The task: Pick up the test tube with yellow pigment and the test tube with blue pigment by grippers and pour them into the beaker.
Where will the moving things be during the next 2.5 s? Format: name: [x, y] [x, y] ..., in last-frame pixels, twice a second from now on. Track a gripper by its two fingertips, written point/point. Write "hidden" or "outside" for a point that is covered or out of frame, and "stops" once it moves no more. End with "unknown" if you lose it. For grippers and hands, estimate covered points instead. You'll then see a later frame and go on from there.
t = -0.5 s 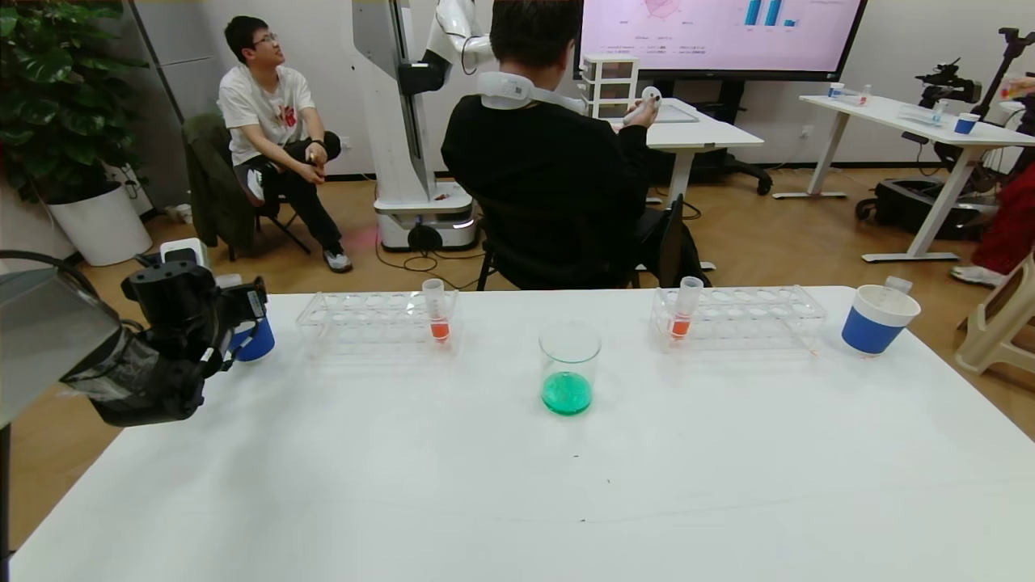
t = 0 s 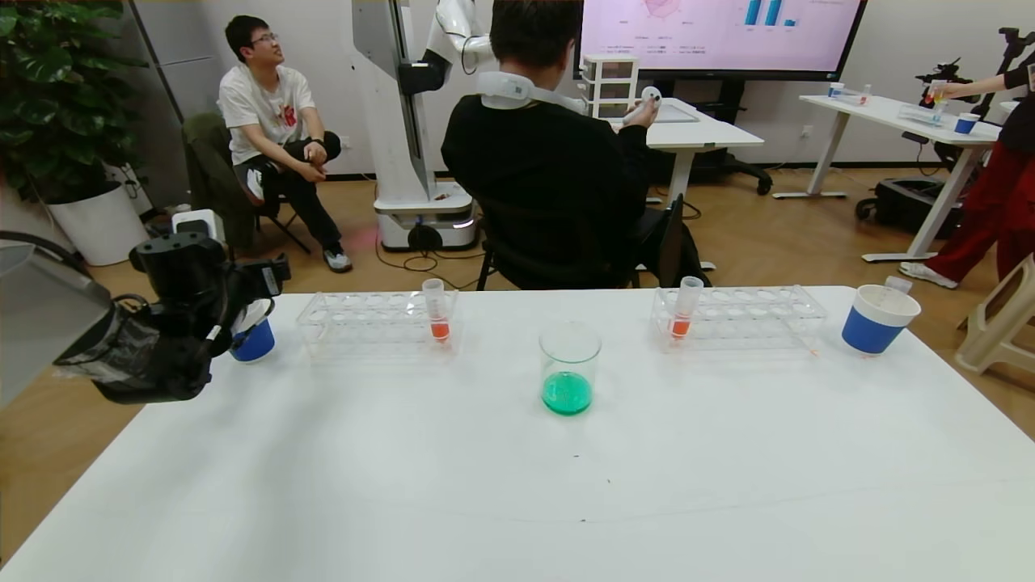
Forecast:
left gripper: [218, 260]/[286, 264] [249, 213]/[332, 218] [111, 169]/[234, 175] outside outside outside

